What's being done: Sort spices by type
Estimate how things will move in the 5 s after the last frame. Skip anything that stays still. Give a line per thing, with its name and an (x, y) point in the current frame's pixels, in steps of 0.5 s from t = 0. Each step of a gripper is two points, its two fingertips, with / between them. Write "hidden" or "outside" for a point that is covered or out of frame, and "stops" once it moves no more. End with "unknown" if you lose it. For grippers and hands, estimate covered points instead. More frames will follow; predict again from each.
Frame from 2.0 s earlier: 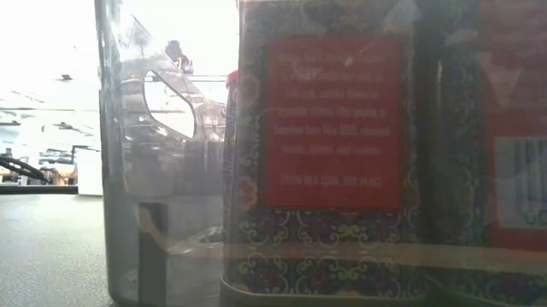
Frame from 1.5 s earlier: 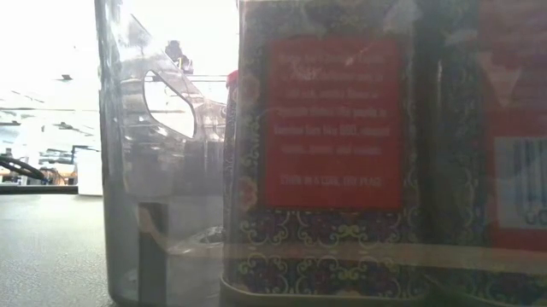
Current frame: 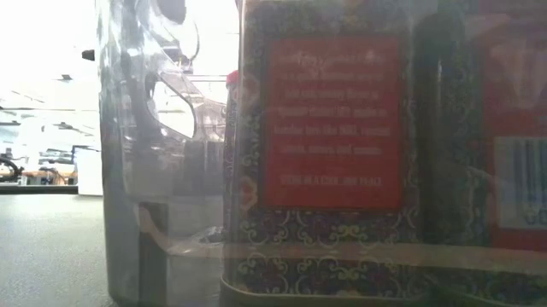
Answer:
left gripper: (137, 107)/(154, 102) (137, 132)/(157, 127) (137, 158)/(160, 152) (137, 160)/(160, 153) (141, 153)/(161, 147) (165, 125)/(181, 118) (214, 95)/(230, 93) (253, 95)/(268, 91) (276, 112)/(291, 107) (286, 133)/(301, 129) (286, 137)/(302, 133)

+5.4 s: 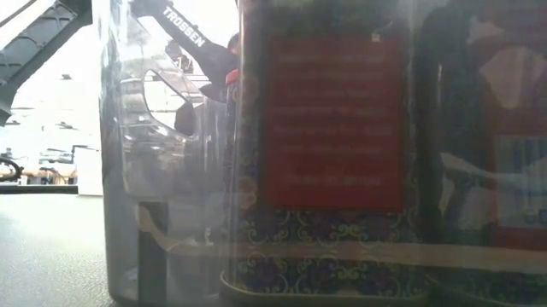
left gripper: (286, 141)/(303, 136) (276, 126)/(295, 122) (265, 112)/(286, 107) (220, 93)/(239, 90) (165, 108)/(186, 107) (147, 136)/(171, 134) (148, 155)/(173, 151) (150, 162)/(176, 158) (153, 169)/(179, 165) stops

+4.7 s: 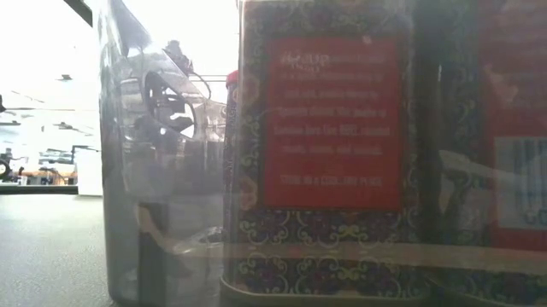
left gripper: (156, 171)/(178, 166) (156, 169)/(176, 165) (182, 135)/(201, 130) (209, 101)/(227, 95) (235, 67)/(252, 60) (230, 67)/(247, 60) (223, 63)/(243, 57) (215, 53)/(240, 49) stops

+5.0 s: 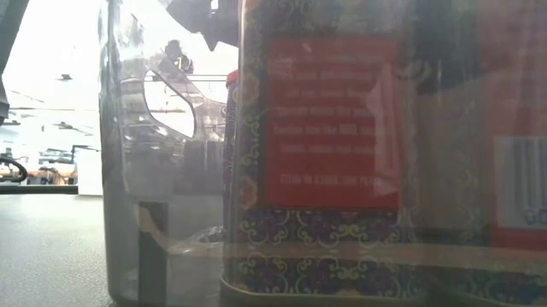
left gripper: (212, 51)/(239, 48) (212, 51)/(239, 48) (212, 51)/(239, 48) (226, 66)/(250, 61) (240, 81)/(260, 73) (249, 98)/(268, 90) (252, 119)/(272, 111) (255, 128)/(273, 119) (254, 125)/(273, 117) (254, 114)/(273, 106) (261, 111)/(278, 102)

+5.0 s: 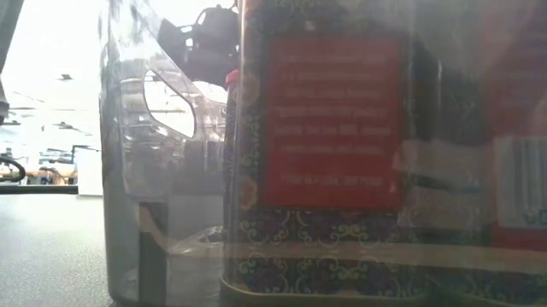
left gripper: (261, 111)/(278, 102) (275, 132)/(292, 124) (280, 140)/(297, 131) (286, 149)/(303, 141) (285, 149)/(306, 141) (273, 138)/(295, 130) (242, 100)/(261, 92) (189, 98)/(211, 92) (152, 124)/(173, 119) (141, 132)/(164, 126) (137, 145)/(161, 141)

